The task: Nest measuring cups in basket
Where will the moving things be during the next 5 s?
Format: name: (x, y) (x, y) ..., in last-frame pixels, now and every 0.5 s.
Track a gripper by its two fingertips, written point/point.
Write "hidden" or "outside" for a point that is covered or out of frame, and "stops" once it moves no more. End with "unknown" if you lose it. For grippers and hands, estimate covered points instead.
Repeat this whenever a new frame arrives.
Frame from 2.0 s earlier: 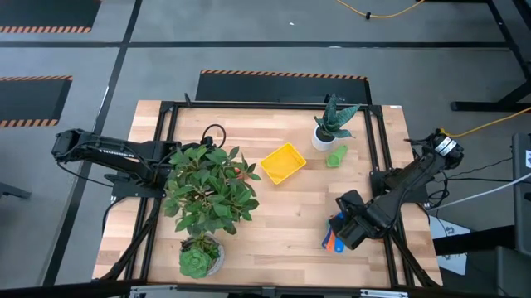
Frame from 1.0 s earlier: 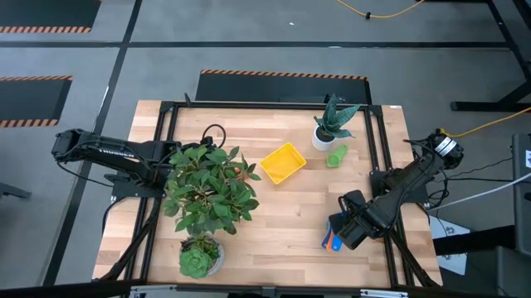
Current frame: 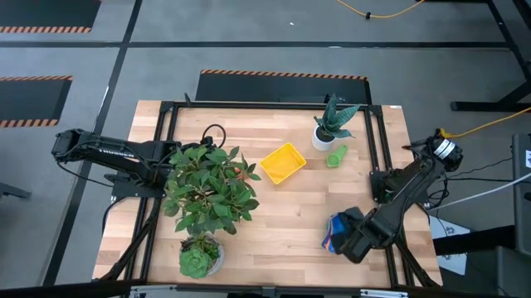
robot's left gripper: (229, 158)/(231, 173) (229, 158)/(231, 173) (229, 158)/(231, 173) (229, 158)/(231, 173) (233, 150)/(236, 166) (231, 140)/(237, 152) (232, 150)/(237, 161) (228, 159)/(233, 170) (227, 159)/(232, 171) (226, 162)/(231, 174) (230, 164)/(233, 171)
robot's right gripper: (350, 242)/(356, 241) (341, 254)/(346, 252) (334, 250)/(339, 249) (340, 249)/(344, 246) (346, 213)/(350, 209) (343, 197)/(345, 193) (326, 194)/(326, 189) (326, 197)/(326, 191) stops

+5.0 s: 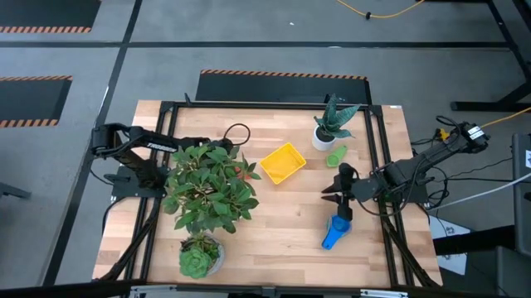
red measuring cup: (235, 172) (237, 171) (244, 167) (253, 168) (261, 173) (265, 180) (266, 183) (267, 180) (268, 174) (268, 176) (266, 179)
robot's left gripper: (230, 164)/(233, 171) (233, 165)/(234, 167) (239, 162)/(239, 163) (244, 161)/(244, 161) (258, 165)/(258, 166) (266, 171)/(266, 172) (266, 173)/(266, 174) (266, 170)/(266, 171) (266, 161)/(266, 161) (267, 166)/(266, 167) (266, 170)/(266, 170)
robot's right gripper: (322, 197)/(322, 192) (319, 198)/(320, 193) (316, 195)/(317, 190) (315, 190)/(315, 185) (307, 167)/(308, 163) (297, 165)/(297, 163) (284, 172)/(284, 171) (272, 178)/(272, 177) (273, 195)/(273, 193) (280, 202)/(280, 201) (277, 201)/(277, 199)

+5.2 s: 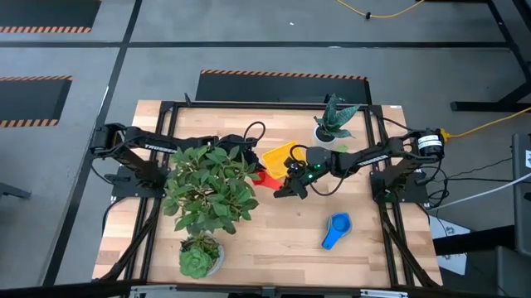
red measuring cup: (265, 180) (265, 181) (265, 181) (265, 179) (265, 170) (265, 162) (265, 161) (265, 163) (265, 164) (270, 170) (282, 183)
robot's left gripper: (266, 170)/(266, 171) (266, 171)/(266, 171) (266, 171)/(266, 171) (266, 164)/(266, 169) (261, 150)/(262, 156) (257, 144)/(259, 149) (258, 146)/(259, 147) (259, 146)/(260, 148) (259, 147)/(260, 149) (265, 156)/(265, 158) (277, 167)/(277, 169)
robot's right gripper: (274, 196)/(274, 194) (271, 188)/(271, 186) (272, 187)/(272, 187) (272, 187)/(272, 187) (270, 177)/(270, 177) (270, 172)/(271, 171) (270, 172)/(270, 172) (271, 174)/(271, 173) (272, 179)/(274, 176) (280, 186)/(280, 182) (311, 182)/(311, 178)

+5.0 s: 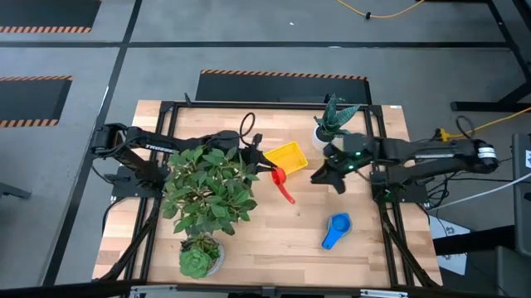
red measuring cup: (282, 183) (305, 195) (319, 206) (325, 202) (326, 196) (326, 190) (325, 184) (322, 177) stops
large leafy potted plant: (209, 191) (220, 191) (225, 174) (225, 169) stops
robot's left gripper: (277, 167)/(277, 169) (303, 178)/(302, 180) (323, 189)/(321, 191) (323, 188)/(322, 190) (325, 168)/(325, 170) (325, 169)/(325, 171) (321, 168)/(321, 171) (318, 164)/(318, 166) stops
robot's right gripper: (311, 182)/(311, 178) (329, 176)/(328, 172) (333, 178)/(331, 174) (335, 181)/(334, 177) (334, 178)/(333, 175) (328, 171)/(328, 166) (326, 166)/(328, 161) (322, 169)/(324, 163) stops

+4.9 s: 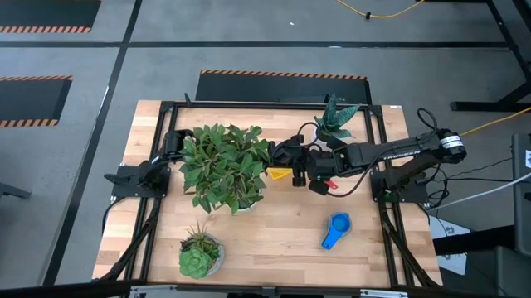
robot's right gripper: (317, 168)/(319, 162) (319, 168)/(321, 162) (319, 167)/(322, 161) (318, 168)/(321, 162) (332, 168)/(335, 162) (341, 168)/(345, 163) (323, 169)/(327, 165) (319, 171)/(323, 166) (320, 168)/(324, 164) (321, 171)/(324, 167) (322, 170)/(323, 169)

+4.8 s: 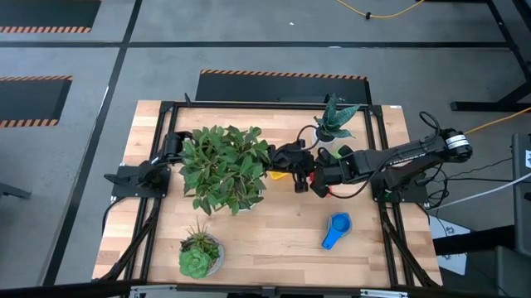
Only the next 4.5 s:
red measuring cup: (320, 182) (320, 184) (332, 202) (343, 220) (343, 232) (341, 231) (340, 231) stops
robot's right gripper: (322, 169)/(323, 168) (326, 171)/(327, 170) (339, 175)/(340, 175) (350, 205)/(351, 205) (352, 220)/(353, 220) (351, 221)/(352, 221) (349, 222)/(353, 222) (360, 240)/(365, 240) (347, 250)/(352, 250) (334, 249)/(338, 248)

